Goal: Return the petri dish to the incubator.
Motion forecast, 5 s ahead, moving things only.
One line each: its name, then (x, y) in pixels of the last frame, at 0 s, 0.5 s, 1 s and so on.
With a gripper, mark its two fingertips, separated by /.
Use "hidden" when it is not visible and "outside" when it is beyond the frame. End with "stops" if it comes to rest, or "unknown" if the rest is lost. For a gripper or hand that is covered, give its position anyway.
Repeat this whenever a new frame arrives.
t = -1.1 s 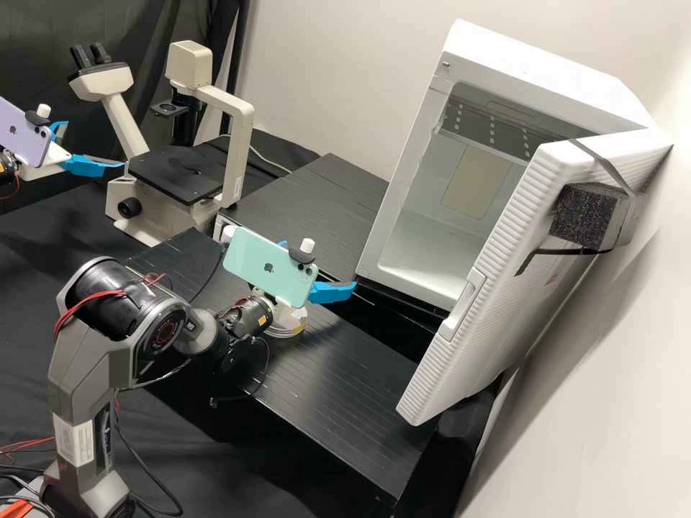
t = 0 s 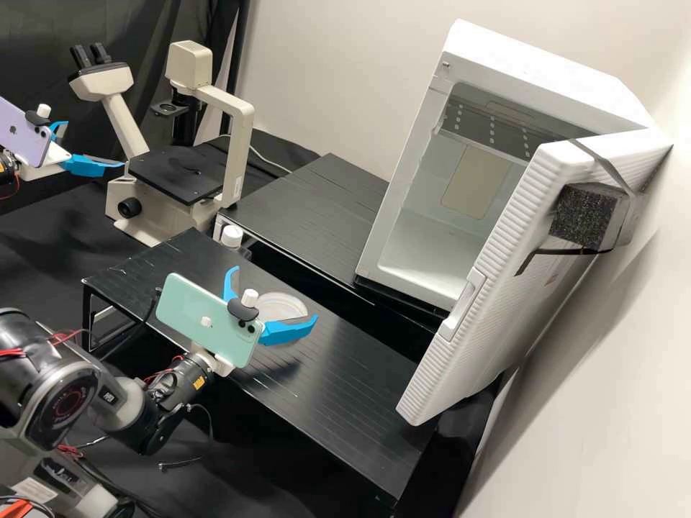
clear petri dish: (280, 314) (280, 314) (280, 314) (276, 311) (273, 308) (270, 305) (312, 297) (353, 289) (424, 269) (458, 261) (465, 261)
robot's right gripper: (314, 322)/(237, 274) (303, 326)/(227, 280) (304, 336)/(230, 292) (294, 325)/(247, 297) (292, 324)/(245, 296) (288, 322)/(241, 294) (293, 319)/(246, 291) (360, 315)/(316, 281) (451, 287)/(409, 253) (483, 278)/(442, 246) (486, 277)/(447, 247)

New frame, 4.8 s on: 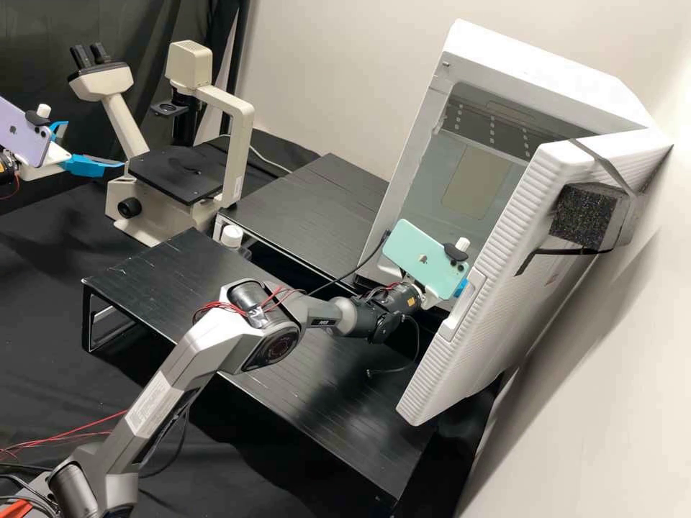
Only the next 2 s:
robot's right gripper: (489, 279)/(449, 248) (493, 287)/(433, 240) (488, 291)/(428, 244) (490, 309)/(430, 250) (461, 302)/(393, 239)

